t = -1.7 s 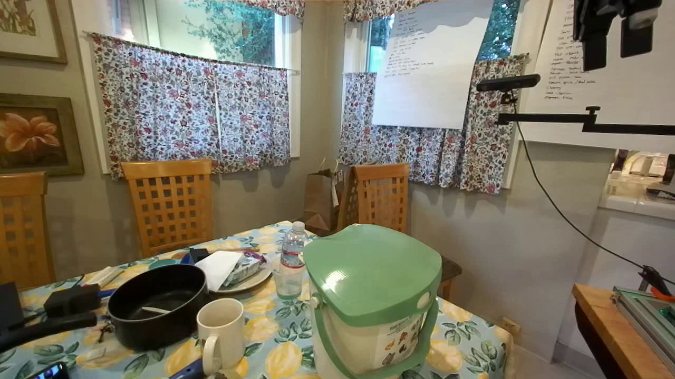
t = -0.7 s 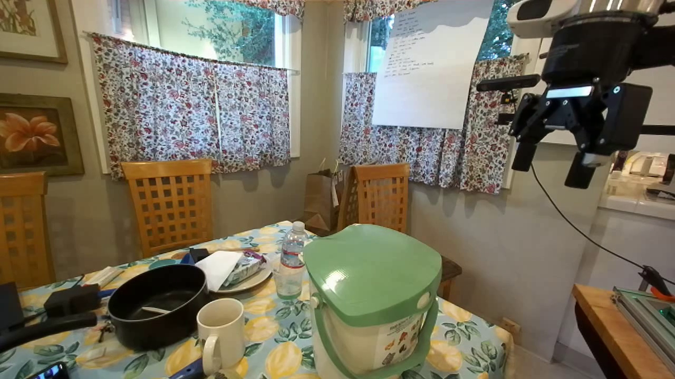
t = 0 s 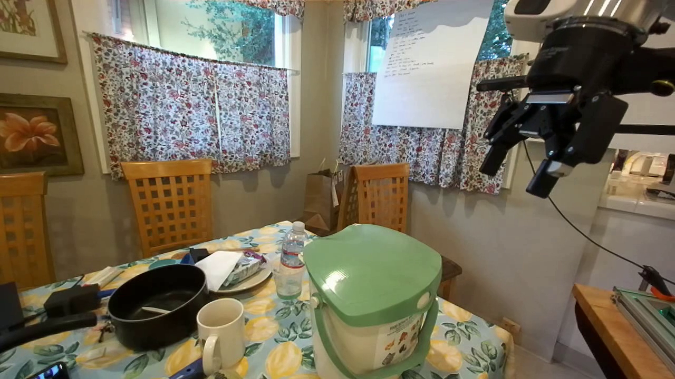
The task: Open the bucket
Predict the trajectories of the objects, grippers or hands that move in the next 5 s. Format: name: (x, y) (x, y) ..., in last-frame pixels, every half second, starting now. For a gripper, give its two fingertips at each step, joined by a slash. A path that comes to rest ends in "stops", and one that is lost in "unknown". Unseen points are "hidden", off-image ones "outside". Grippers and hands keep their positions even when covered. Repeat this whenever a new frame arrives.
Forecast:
gripper: (489, 175)/(533, 194) (471, 182)/(508, 202) (439, 177)/(454, 203) (441, 199)/(453, 232) (441, 203)/(455, 237) (443, 224)/(459, 259) (435, 224)/(451, 263) (432, 224)/(448, 264) (434, 237)/(454, 280) (419, 238)/(440, 286) (405, 255)/(425, 306)

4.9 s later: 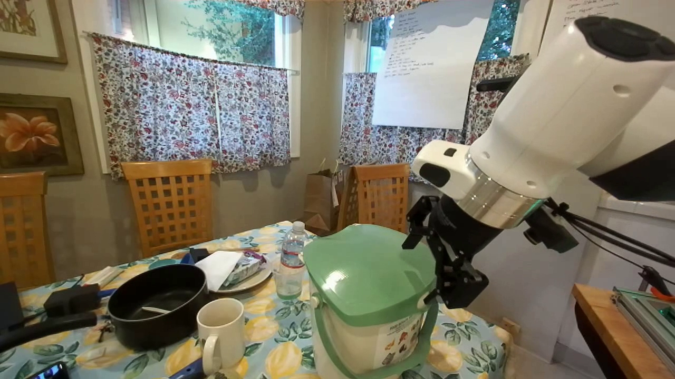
green bucket lid: (372, 273) (372, 273) (372, 273) (372, 273) (372, 273) (372, 273) (372, 273) (372, 272) (371, 270) (369, 266) (369, 257)
gripper: (408, 249)/(428, 299) (394, 261)/(415, 314) (383, 265)/(402, 323) (381, 264)/(399, 322) (380, 260)/(397, 318) (381, 261)/(398, 319) (383, 265)/(400, 322) (383, 259)/(398, 316) (382, 254)/(396, 312) (381, 250)/(394, 309) (380, 234)/(391, 292)

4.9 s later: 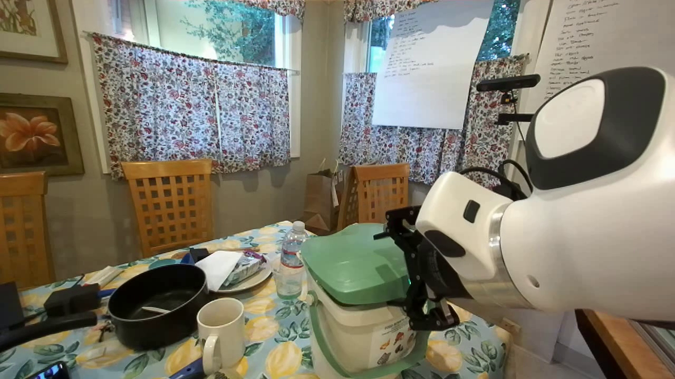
green bucket lid: (369, 262) (368, 244) (362, 222) (356, 201) (352, 197) (351, 202) (363, 244) (371, 272) stops
gripper: (380, 240)/(391, 299) (385, 207)/(392, 264) (403, 162)/(405, 215) (410, 127)/(409, 177) (413, 114)/(411, 160) (414, 106)/(412, 151) (407, 96)/(403, 139) (393, 155)/(400, 202) (395, 223)/(414, 276) (392, 257)/(415, 312) (381, 258)/(403, 314)

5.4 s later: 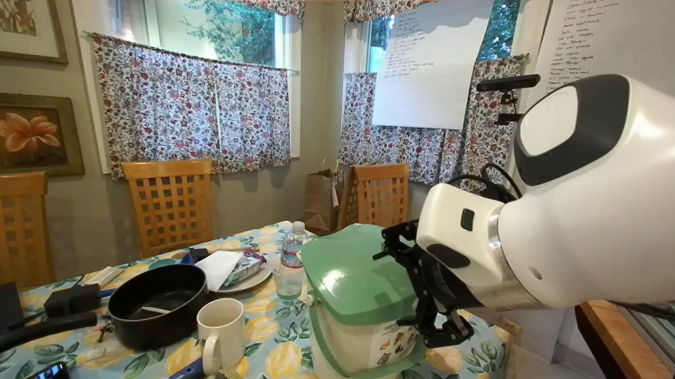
green bucket lid: (371, 272) (371, 272) (371, 272) (370, 272) (369, 270) (368, 254) (363, 232) (358, 210) (352, 198) (347, 193) (345, 191)
gripper: (379, 259)/(400, 318) (376, 261)/(396, 318) (374, 262)/(394, 319) (371, 263)/(389, 319) (370, 261)/(387, 318) (369, 226)/(381, 287) (378, 184)/(385, 241) (390, 146)/(393, 199) (396, 118)/(398, 167) (394, 117)/(394, 160) (382, 115)/(385, 156)

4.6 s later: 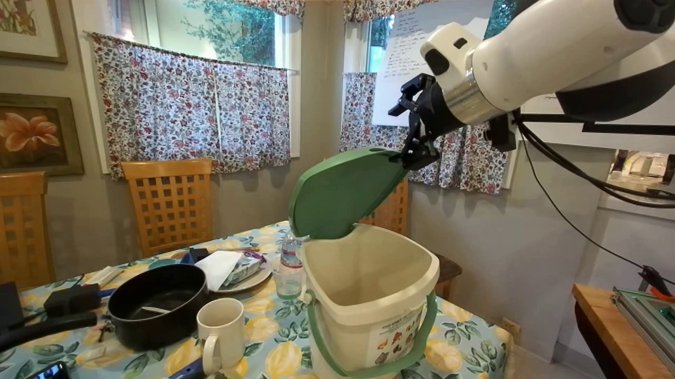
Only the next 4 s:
gripper: (393, 116)/(393, 159) (380, 114)/(384, 156) (375, 109)/(383, 149) (372, 106)/(380, 145) (367, 123)/(378, 164) (377, 127)/(383, 174) (416, 147)/(412, 194) (465, 166)/(454, 201) (503, 156)/(485, 178)

